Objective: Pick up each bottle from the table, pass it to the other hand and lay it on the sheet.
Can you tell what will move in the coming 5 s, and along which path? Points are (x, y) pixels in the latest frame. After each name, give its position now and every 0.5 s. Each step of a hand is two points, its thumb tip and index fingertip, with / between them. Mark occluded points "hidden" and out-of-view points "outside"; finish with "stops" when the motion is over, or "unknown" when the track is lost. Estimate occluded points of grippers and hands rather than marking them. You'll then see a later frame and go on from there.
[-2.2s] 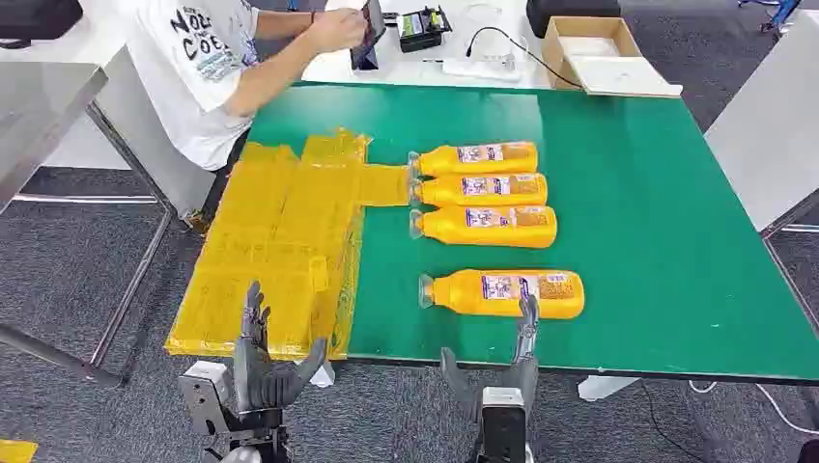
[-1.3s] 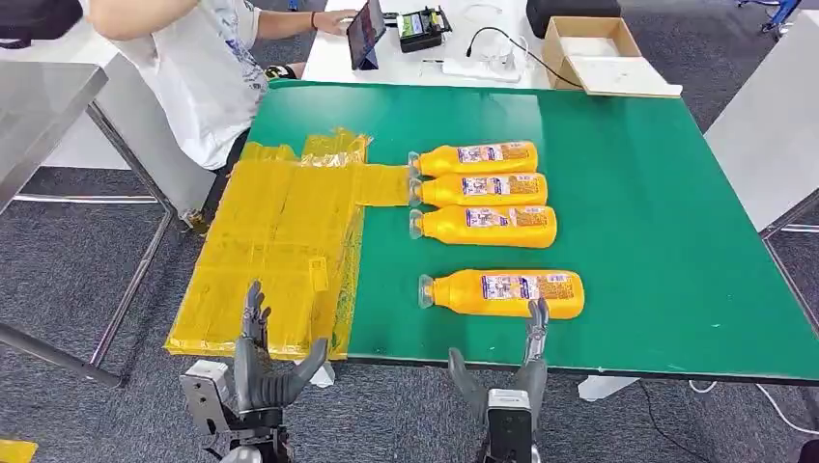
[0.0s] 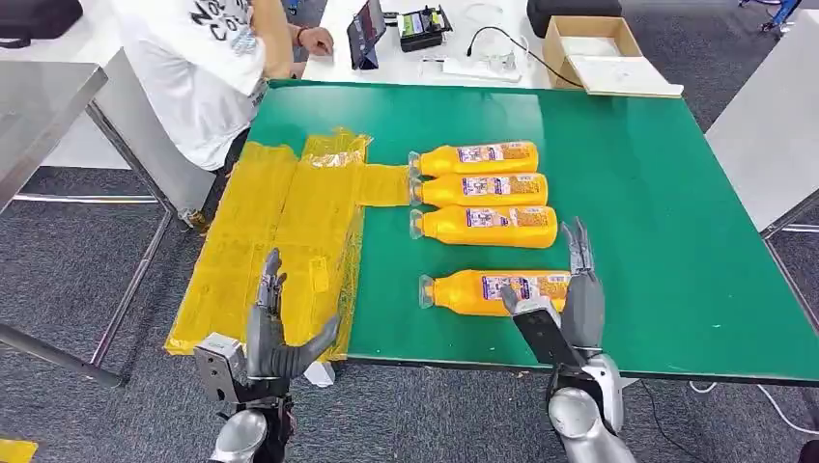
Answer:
right robot hand: (504, 289)/(566, 224) (504, 276)/(539, 209) (499, 282)/(517, 219) (495, 295)/(500, 236) (491, 307)/(482, 252) (526, 308)/(532, 255) (535, 312)/(546, 257) (539, 316)/(552, 260) (537, 318)/(535, 246) (535, 316)/(526, 246) (557, 321)/(540, 258)

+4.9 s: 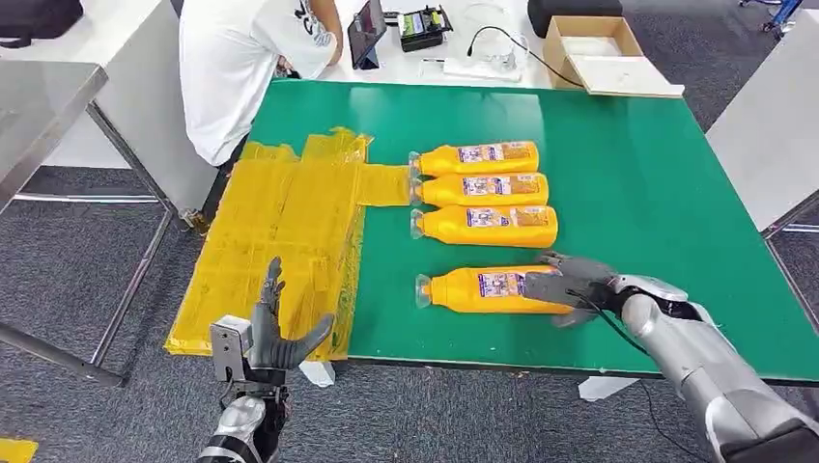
orange detergent bottle: (500, 289) (507, 284) (500, 283) (489, 292) (476, 277) (463, 261) (444, 249) (393, 253) (330, 277) (329, 286) (335, 295)
orange detergent bottle: (488, 226) (488, 226) (488, 226) (488, 226) (496, 252) (504, 278) (510, 299) stops
left robot hand: (331, 315)/(276, 258) (331, 315)/(276, 258) (333, 316)/(279, 258) (334, 316)/(279, 258) (329, 309)/(290, 254) (324, 301)/(301, 250) (323, 299)/(315, 248) (339, 311)/(337, 248) (355, 311)/(346, 237) (356, 310)/(346, 238) (350, 314)/(352, 251)
right robot hand: (555, 322)/(537, 257) (563, 315)/(550, 260) (554, 318)/(545, 261) (545, 325)/(541, 269) (510, 322)/(526, 271) (475, 318)/(511, 274) (438, 316)/(490, 276) (396, 321)/(441, 276) (357, 344)/(390, 286) (352, 352)/(384, 296) (352, 360)/(385, 305)
human hand on the left: outside outside (393, 35)/(402, 38) (424, 171)/(447, 193) (426, 207)/(445, 228) (429, 242)/(444, 263) (434, 238)/(445, 257) (443, 113)/(452, 120) outside (266, 15)/(256, 9) outside
human hand on the right: outside outside (278, 50)/(273, 58) (289, 55)/(289, 68) (293, 59)/(298, 66) (297, 62)/(307, 65) (300, 65)/(314, 64) (302, 61)/(316, 61) (310, 46)/(322, 46) (316, 30)/(329, 28) (305, 26)/(309, 23)

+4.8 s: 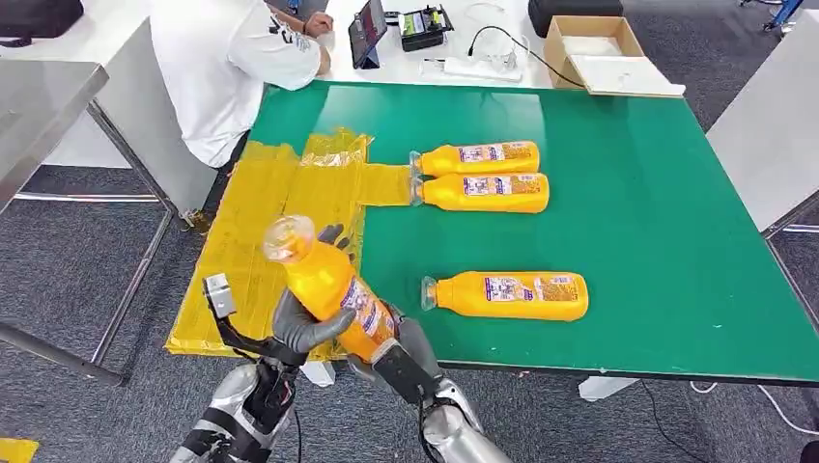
orange detergent bottle: (334, 292) (337, 299) (346, 297) (308, 262) (249, 197) (254, 183) (284, 219) (272, 252) (273, 257) (274, 261) (274, 263)
left robot hand: (352, 312)/(348, 239) (348, 317)/(358, 270) (361, 317)/(367, 269) (328, 266)/(320, 235) (272, 197)/(237, 160) (284, 201)/(250, 149) (301, 246)/(315, 195) (297, 276)/(308, 233) (301, 279)/(312, 236) (309, 282)/(318, 229) (275, 217)/(235, 168)
right robot hand: (351, 358)/(384, 303) (354, 362)/(388, 308) (360, 362)/(394, 310) (362, 325)/(401, 257) (416, 302)/(444, 229) (486, 291)/(547, 192) (473, 265)/(562, 178) (442, 255)/(550, 175) (428, 259)/(526, 175) (414, 262)/(503, 176) (387, 283)/(466, 191)
human hand on the right: (317, 32)/(330, 29) (287, 18)/(276, 13) (315, 20)/(308, 15) stops

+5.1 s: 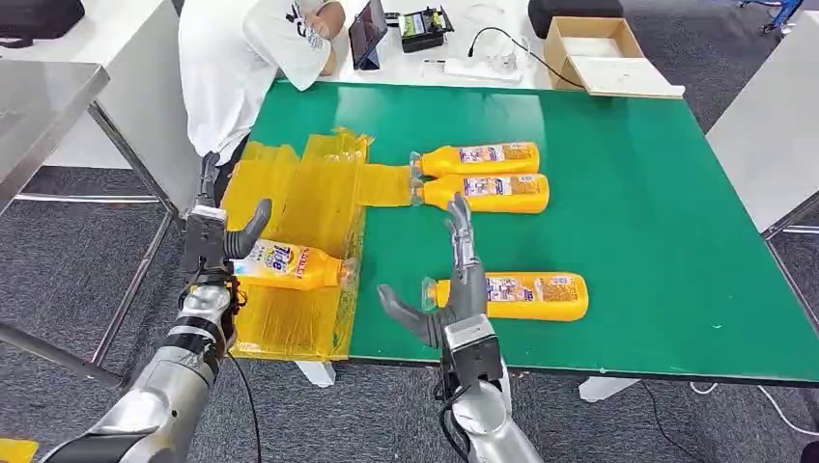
orange detergent bottle: (274, 263) (274, 263) (273, 263) (271, 262) (282, 221) (292, 180) (302, 139) stops
orange detergent bottle: (509, 295) (509, 295) (509, 294) (508, 293) (506, 290) (504, 288) (502, 285) (496, 276) (457, 246) (592, 205) (499, 235)
left robot hand: (266, 201)/(214, 153) (276, 208)/(198, 153) (282, 242)/(209, 187) (288, 275)/(220, 220) (295, 275)/(229, 220) (302, 274)/(238, 220) (308, 274)/(247, 220) (308, 274)/(247, 220) (310, 280)/(251, 228) (339, 288)/(305, 246) (353, 302)/(331, 244)
right robot hand: (381, 288)/(458, 194) (384, 297)/(439, 205) (456, 308)/(485, 228) (527, 320)/(531, 251) (529, 319)/(529, 251) (532, 318)/(528, 252) (534, 317)/(526, 252) (527, 313)/(525, 258) (493, 294)/(495, 237) (541, 252)/(624, 228) (475, 290)/(536, 250)
human hand on the right: (315, 24)/(306, 18) (303, 24)/(293, 19) (290, 29)/(291, 25) (278, 33)/(289, 31) (288, 40)/(299, 38) (297, 48)/(309, 46) (307, 55)/(319, 54) (307, 58)/(319, 58) (308, 54)/(320, 52) stops

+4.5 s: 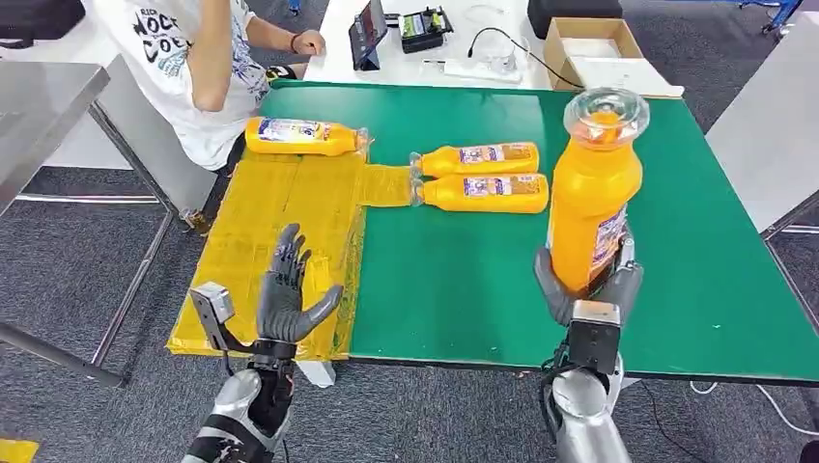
orange detergent bottle: (592, 205) (499, 235) (406, 266) (368, 287) (344, 303) (343, 294) (334, 281) (297, 229) (255, 188) (264, 193) (267, 235)
orange detergent bottle: (482, 192) (486, 191) (490, 191) (489, 236) (490, 285) (493, 304) stops
left robot hand: (339, 288)/(305, 246) (353, 302)/(331, 244) (366, 316)/(358, 243) (364, 313)/(358, 246) (360, 311)/(360, 246) (356, 299)/(353, 245) (347, 283)/(340, 231) (312, 216)/(289, 178) (288, 184)/(234, 151) (297, 205)/(289, 148) (302, 256)/(308, 208)
right robot hand: (541, 252)/(624, 228) (475, 290)/(536, 250) (408, 327)/(447, 272) (381, 345)/(416, 289) (363, 359)/(395, 302) (362, 351)/(400, 296) (360, 341)/(392, 281) (360, 304)/(403, 239) (440, 272)/(493, 212) (435, 247)/(546, 170) (432, 244)/(546, 170)
human hand on the left: outside outside (431, 174)/(447, 200) (428, 223)/(440, 244) (425, 275)/(436, 297) (426, 264)/(433, 290) (401, 179)/(397, 198) (297, 10)/(303, 4) (288, 5)/(296, 3) (275, 6)/(284, 1) (250, 29)/(267, 27)
human hand on the right: (310, 52)/(321, 51) (310, 52)/(322, 51) (311, 52)/(324, 51) (313, 53)/(324, 52) (314, 54)/(325, 52) (306, 49)/(319, 47) (277, 27)/(289, 20) (273, 10)/(265, 4) (265, 9)/(258, 3) (267, 31)/(278, 31) (303, 45)/(314, 44)

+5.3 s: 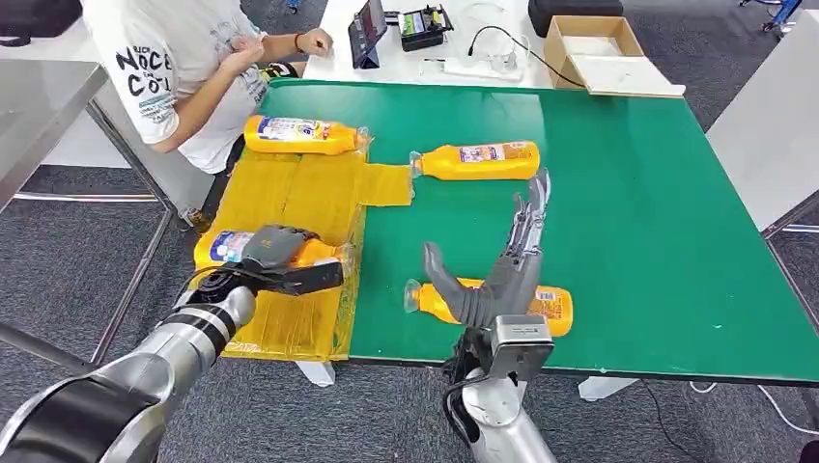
orange detergent bottle: (269, 255) (269, 260) (270, 265) (271, 265) (276, 249) (294, 177) (297, 166) stops
orange detergent bottle: (493, 306) (493, 306) (493, 306) (493, 306) (493, 306) (493, 304) (499, 298) (507, 292) (509, 286) (509, 279) (551, 228)
left robot hand: (305, 279)/(317, 237) (316, 280)/(322, 233) (325, 277)/(325, 228) (280, 245)/(248, 206) (216, 223)/(126, 183) (227, 247)/(133, 204) (239, 252)/(151, 206) (257, 259)/(180, 209) (266, 260)/(192, 210) (271, 260)/(197, 210) (289, 262)/(222, 209)
right robot hand: (429, 244)/(544, 170) (415, 248)/(519, 171) (400, 253)/(493, 171) (410, 277)/(472, 198) (451, 311)/(472, 244) (492, 315)/(501, 256) (510, 323)/(509, 254) (532, 322)/(524, 254) (538, 317)/(532, 255) (538, 312)/(536, 256) (544, 273)/(589, 226)
human hand on the left: (239, 41)/(261, 41) (242, 47)/(263, 45) (241, 58)/(263, 55) (230, 136)/(238, 148) (237, 216)/(218, 244) (243, 143)/(250, 169) (262, 62)/(272, 74) (272, 44)/(281, 52) (277, 52)/(286, 59) (283, 57)/(293, 65) (283, 57)/(293, 65)

